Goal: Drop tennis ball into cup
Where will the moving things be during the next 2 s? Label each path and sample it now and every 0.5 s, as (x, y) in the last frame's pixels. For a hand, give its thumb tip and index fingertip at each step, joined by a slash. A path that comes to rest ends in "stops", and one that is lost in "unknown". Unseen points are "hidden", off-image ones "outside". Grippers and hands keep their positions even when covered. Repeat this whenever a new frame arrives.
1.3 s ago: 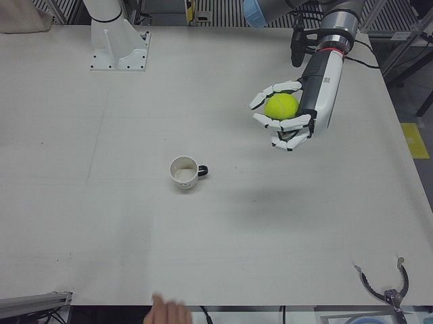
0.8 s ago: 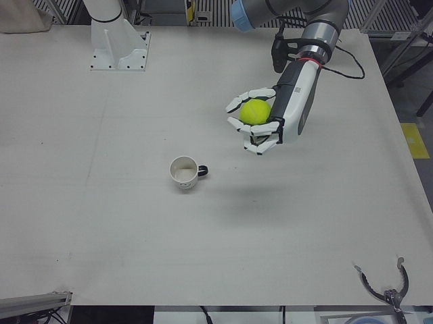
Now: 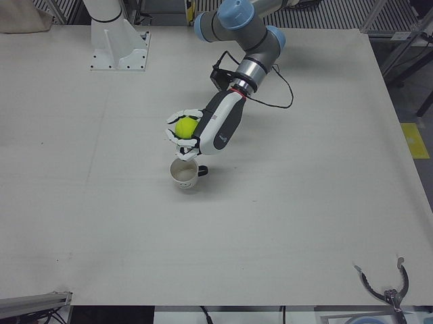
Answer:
yellow tennis ball: (187, 129) (183, 136) (186, 143) (189, 150) (180, 159)
right hand (white five-fingered robot hand): (168, 123)/(167, 131) (166, 130)/(164, 140) (170, 136)/(167, 162) (174, 143)/(170, 184) (176, 143)/(170, 187)

